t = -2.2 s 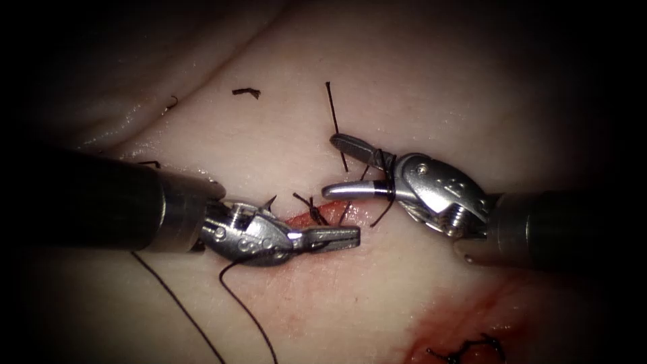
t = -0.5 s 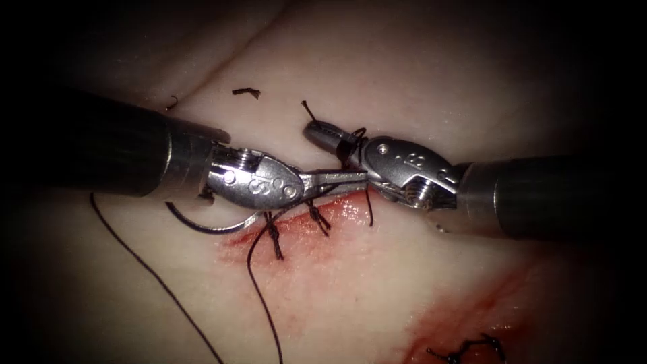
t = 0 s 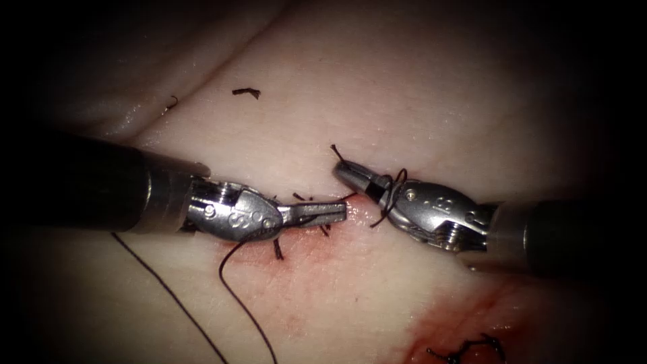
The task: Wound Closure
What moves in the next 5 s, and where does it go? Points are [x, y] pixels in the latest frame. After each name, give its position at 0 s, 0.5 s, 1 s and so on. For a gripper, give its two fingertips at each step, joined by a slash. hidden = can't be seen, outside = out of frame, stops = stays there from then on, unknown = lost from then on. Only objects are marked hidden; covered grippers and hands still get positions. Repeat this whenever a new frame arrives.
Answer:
black suture thread: [237, 256] [235, 256] [236, 253] [234, 237] [231, 213] [238, 195] [236, 178] [235, 171] [239, 179] [246, 209] [254, 251]
left gripper: [346, 206]/[346, 216] [336, 192]/[337, 202] [318, 173]/[318, 184] [291, 119]/[292, 130] [261, 59]/[262, 69] [236, 10]/[237, 18] outside outside [213, 0]/[215, 3] [274, 55]/[277, 64] [333, 156]/[335, 172]
right gripper: [339, 164]/[335, 172] [342, 182]/[338, 191] [383, 207]/[379, 216] [400, 232]/[396, 241] [382, 252]/[380, 262] [381, 250]/[379, 262] [376, 251]/[373, 262] [375, 255]/[372, 265] [393, 256]/[383, 296] [423, 244]/[408, 302] [428, 199]/[412, 260]

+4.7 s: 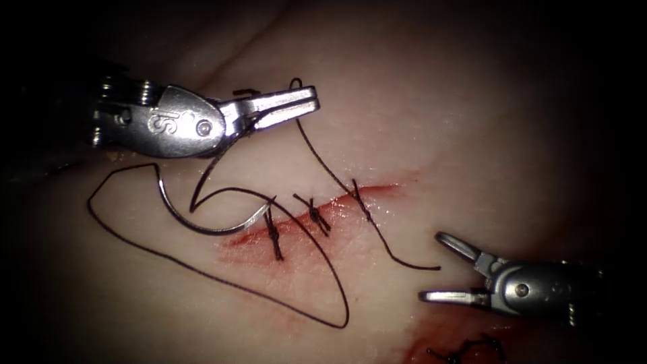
black suture thread: [249, 226] [257, 252] [264, 253] [267, 251] [266, 246] [264, 242] [263, 243] [272, 258] [275, 264] [275, 266] [270, 269]
left gripper: [314, 92]/[317, 105] [344, 186]/[346, 201] [363, 232]/[363, 245] [359, 217]/[359, 229] [353, 187]/[353, 198] [355, 170]/[355, 180] [362, 170]/[362, 180] [377, 200]/[377, 211] [380, 216]/[380, 226] [379, 218]/[379, 229] [378, 227]/[378, 238]
right gripper: [437, 236]/[421, 296] [390, 192]/[381, 232] [322, 167]/[321, 176] [313, 146]/[311, 156] [331, 149]/[332, 160] [348, 183]/[352, 193] [364, 253]/[370, 261] [378, 265]/[398, 286] [393, 245]/[426, 282] [405, 255]/[432, 289] [403, 251]/[418, 269]

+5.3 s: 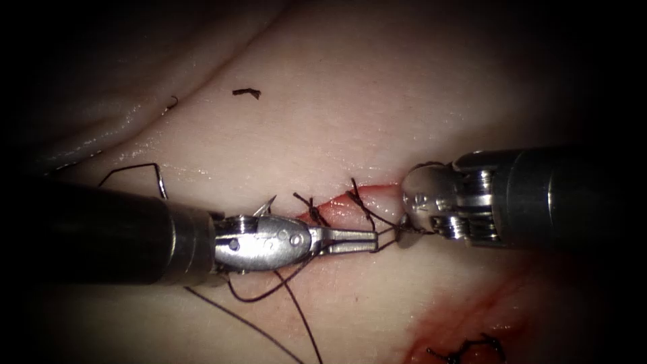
curved suture needle: [205, 221] [203, 223] [198, 232] [197, 235] [196, 237] [196, 238] [196, 238] [198, 244] stops
black suture thread: [266, 272] [255, 285] [250, 297] [246, 293] [242, 283] [237, 280] [237, 280] [237, 277] [238, 271] [240, 265] [242, 261]
left gripper: [377, 237]/[377, 247] [393, 277]/[393, 287] [404, 330]/[404, 340] outside outside outside outside outside outside outside [367, 157]/[367, 172]
right gripper: [397, 239]/[403, 246] [369, 214]/[374, 222] [368, 173]/[374, 179] [344, 143]/[349, 149] [321, 120]/[327, 126] [327, 128]/[331, 135] [318, 132]/[323, 139] [359, 103]/[363, 149] [359, 124]/[361, 163] [348, 159]/[349, 179] [339, 179]/[339, 189]

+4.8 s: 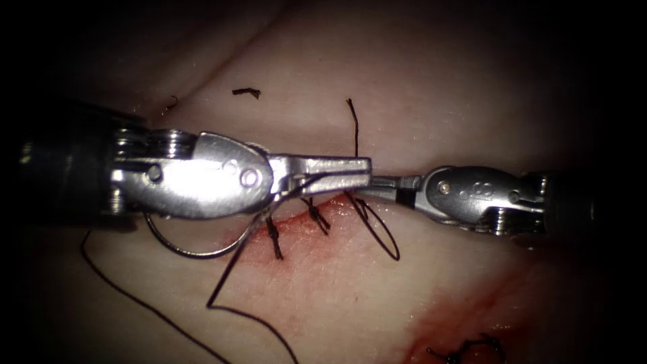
left gripper: [370, 164]/[370, 180] [362, 147]/[362, 161] [353, 130]/[353, 142] [346, 143]/[346, 155] [344, 172]/[344, 184] [363, 202]/[364, 212] [365, 187]/[366, 198] [367, 172]/[367, 183] [370, 164]/[370, 175] [358, 163]/[358, 173] [321, 145]/[322, 155]
right gripper: [342, 179]/[342, 189] [336, 179]/[335, 190] [330, 179]/[329, 190] [343, 171]/[341, 182] [342, 175]/[340, 187] [346, 139]/[341, 151] [352, 131]/[336, 153] [358, 124]/[331, 156] [359, 114]/[327, 150] [347, 128]/[336, 142] [367, 157]/[362, 166]

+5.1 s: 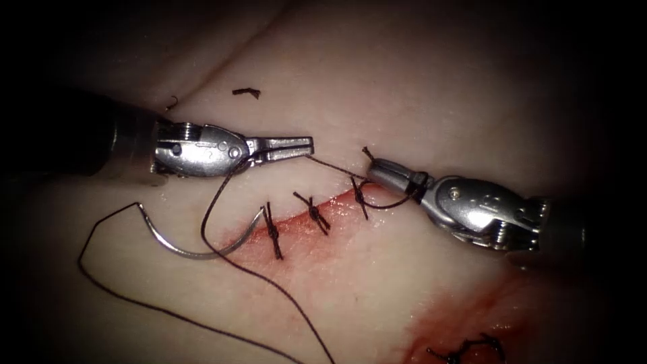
black suture thread: [234, 257] [222, 251] [217, 235] [205, 222] [203, 225] [218, 228] [227, 229] [233, 234] [239, 238] [240, 242] [237, 269]
left gripper: [312, 141]/[313, 151] [267, 104]/[268, 114] [210, 64]/[212, 74] [160, 50]/[161, 60] [158, 62]/[159, 72] [200, 51]/[202, 62] [237, 37]/[240, 51] [274, 42]/[278, 58] [305, 49]/[308, 66] [306, 59]/[309, 77] [337, 129]/[340, 149]
right gripper: [373, 163]/[368, 173] [398, 197]/[395, 206] [393, 217]/[390, 226] [388, 209]/[385, 219] [395, 216]/[392, 226] [423, 199]/[406, 242] [423, 167]/[399, 222] [372, 158]/[347, 210] [330, 147]/[307, 197] [308, 157]/[304, 166] [360, 149]/[339, 200]

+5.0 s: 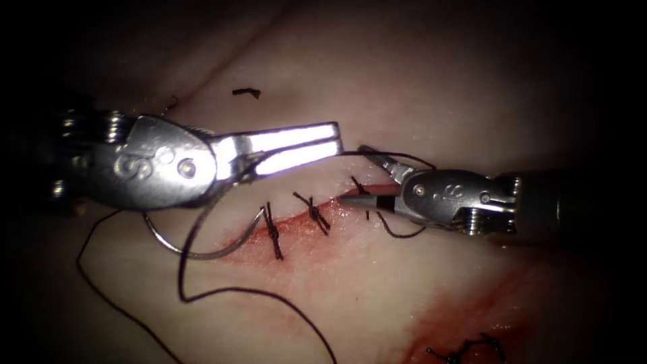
curved suture needle: [198, 246] hidden hidden hidden hidden [195, 248] hidden [195, 244] [195, 232] stops
black suture thread: [237, 269] [285, 290] [311, 305] [302, 311] [290, 316] [286, 312] [287, 310] [282, 315] stops
left gripper: [337, 129]/[340, 149] [466, 200]/[467, 214] [505, 219]/[513, 272] [430, 197]/[439, 309] [389, 227]/[371, 330] [401, 233]/[381, 315] [409, 236]/[398, 300] [371, 244]/[353, 314] [369, 233]/[351, 295] [395, 207]/[398, 269] [417, 201]/[434, 243]
right gripper: [360, 149]/[339, 200] outside outside [543, 116]/[521, 166] [520, 127]/[498, 177] [505, 134]/[483, 185] [504, 135]/[482, 187] [500, 138]/[477, 190] [489, 142]/[468, 195] [495, 159]/[475, 212] [508, 174]/[488, 226]

